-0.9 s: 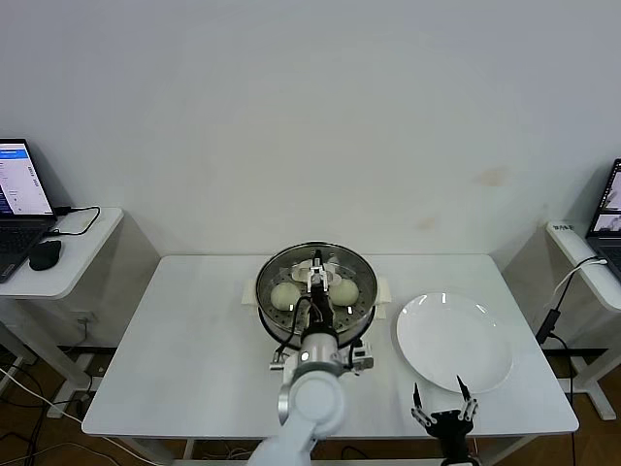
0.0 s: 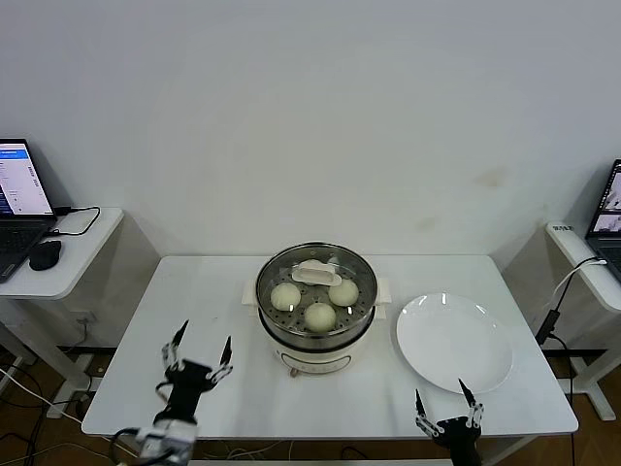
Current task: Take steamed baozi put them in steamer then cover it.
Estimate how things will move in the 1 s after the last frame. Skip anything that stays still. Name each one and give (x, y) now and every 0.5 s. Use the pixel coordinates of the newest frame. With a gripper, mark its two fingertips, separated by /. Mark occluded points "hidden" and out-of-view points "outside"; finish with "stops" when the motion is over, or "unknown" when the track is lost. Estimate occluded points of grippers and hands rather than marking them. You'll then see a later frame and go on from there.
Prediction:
robot's left gripper: (187, 304)/(226, 321) (150, 348)/(195, 350) (141, 365)/(186, 364)
robot's right gripper: (453, 369)/(411, 378) (454, 373)/(413, 385) (443, 378)/(402, 391)

